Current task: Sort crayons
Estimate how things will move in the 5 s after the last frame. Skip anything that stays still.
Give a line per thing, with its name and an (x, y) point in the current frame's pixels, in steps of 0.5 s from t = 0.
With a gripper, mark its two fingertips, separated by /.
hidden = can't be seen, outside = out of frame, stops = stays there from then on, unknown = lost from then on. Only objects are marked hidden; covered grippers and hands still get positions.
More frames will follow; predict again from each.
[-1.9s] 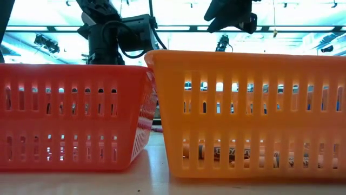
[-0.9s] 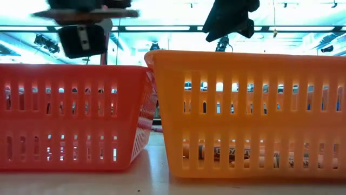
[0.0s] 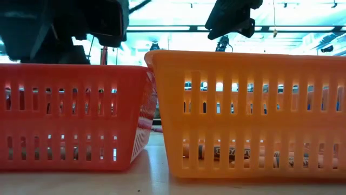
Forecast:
brownish crayon: hidden hidden hidden hidden hidden hidden hidden (91, 46) (64, 85) (59, 139) (59, 153)
left gripper: (32, 95)/(68, 103) (72, 105)/(98, 109) (111, 115)/(127, 115) (127, 124)/(138, 121) (127, 129)/(135, 127) (127, 129)/(132, 128) (119, 117)/(124, 116) (95, 69)/(100, 72) (56, 85)/(65, 88) (94, 35)/(104, 54) (127, 66)/(138, 75)
right gripper: (206, 28)/(209, 39) (203, 28)/(207, 39) (200, 29)/(205, 39) (198, 29)/(204, 40) (198, 29)/(203, 39) (197, 28)/(203, 38) (198, 28)/(203, 39) (201, 31)/(206, 41) (203, 30)/(207, 41) (203, 29)/(207, 40) (206, 34)/(212, 45)

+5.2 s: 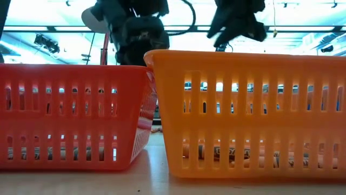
orange crayon: (154, 131) (154, 131) (154, 131) (154, 131) (154, 130) (154, 129) (155, 128) (155, 128) hidden hidden (189, 41)
left gripper: (135, 89)/(147, 91) (140, 111)/(153, 108) (144, 123)/(156, 120) (145, 129)/(157, 125) (148, 130)/(157, 127) (150, 130)/(156, 127) (144, 130)/(148, 128) (142, 126)/(146, 125) (146, 103)/(150, 102) (157, 73)/(161, 73) (183, 48)/(186, 42)
right gripper: (208, 37)/(215, 47) (218, 59)/(227, 66) (214, 59)/(223, 65) (214, 58)/(222, 65) (212, 60)/(220, 67) (210, 62)/(218, 68) (211, 62)/(218, 68) (213, 62)/(220, 69) (221, 61)/(227, 67) (209, 38)/(211, 46) (200, 32)/(207, 34)

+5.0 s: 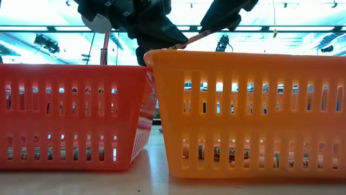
orange crayon: (189, 41) (190, 34) (191, 26) (190, 25) (201, 19) (236, 29) (262, 81) (273, 151) stops
left gripper: (185, 46)/(188, 40) (188, 38)/(191, 31) (191, 30)/(195, 23) (191, 29)/(195, 21) (192, 32)/(195, 18) (192, 41)/(196, 24) (188, 49)/(194, 34) (183, 55)/(189, 42) (166, 70)/(176, 61) (146, 89)/(157, 87) (141, 97)/(151, 97)
right gripper: (199, 31)/(207, 34) (197, 26)/(204, 28) (195, 20)/(201, 23) (196, 17)/(201, 21) (205, 10)/(211, 15) (234, 23)/(241, 30) (246, 39)/(262, 45) (239, 45)/(270, 47) (225, 60)/(241, 59) (232, 87)/(243, 89) (234, 88)/(244, 90)

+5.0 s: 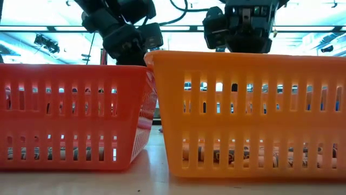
left gripper: (141, 97)/(151, 97) (144, 109)/(156, 111) (147, 116)/(159, 119) (149, 125)/(160, 129) (142, 122)/(151, 126) (127, 112)/(135, 114) (113, 101)/(118, 102) outside outside outside outside
right gripper: (234, 88)/(244, 90) (221, 70)/(230, 75) (216, 51)/(221, 61) (215, 46)/(218, 56) (215, 46)/(218, 56) (215, 48)/(219, 56) (215, 49)/(220, 57) (212, 47)/(217, 54) (207, 42)/(211, 49) (202, 36)/(205, 44) (207, 53)/(213, 60)

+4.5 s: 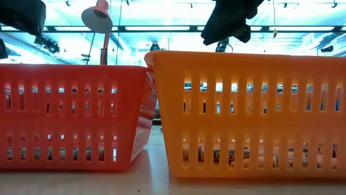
left gripper: outside outside outside (146, 77)/(159, 76) (149, 92)/(161, 92) (153, 109)/(164, 112) (154, 120)/(165, 124) (155, 126)/(165, 129) (154, 125)/(164, 128) (155, 121)/(164, 124) (156, 119)/(166, 123)
right gripper: (202, 36)/(205, 44) (207, 53)/(213, 60) (210, 64)/(216, 71) (206, 69)/(214, 74) (213, 73)/(221, 78) (223, 77)/(232, 81) (227, 79)/(236, 82) (227, 79)/(236, 82) (227, 79)/(236, 82) (226, 78)/(235, 82) (223, 78)/(232, 82)

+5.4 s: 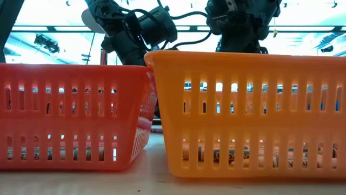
grey-green crayon: (46, 155) (46, 155) (46, 155) (46, 155) (46, 155) (46, 155) (46, 155) (41, 156) (28, 159) (26, 162) (26, 162)
brownish crayon: (59, 153) (59, 153) (59, 153) (59, 153) (59, 153) (59, 153) (59, 153) (55, 154) (42, 157) (40, 160) (40, 160)
orange crayon: (273, 153) (273, 153) (273, 153) (273, 153) (273, 153) (273, 153) (273, 153) (275, 153) (281, 155) stops
red plastic basket: (68, 116) (68, 116) (68, 116) (68, 116) (68, 116) (67, 116) (67, 116) (64, 116) (56, 115) stops
left gripper: (157, 118)/(167, 121) (155, 122)/(165, 126) (154, 127)/(163, 132) (154, 129)/(162, 133) (148, 118)/(153, 120) (121, 100)/(125, 101) (104, 90)/(108, 91) (84, 89)/(89, 90) (61, 96)/(66, 97) (57, 106)/(62, 107) (58, 115)/(64, 116)
right gripper: (221, 77)/(229, 81) (221, 77)/(229, 81) (219, 76)/(227, 80) (218, 75)/(226, 79) (215, 71)/(223, 76) (215, 64)/(222, 70) (220, 60)/(228, 67) (219, 60)/(227, 66) (215, 57)/(223, 63) (209, 51)/(216, 58) (210, 50)/(217, 57)

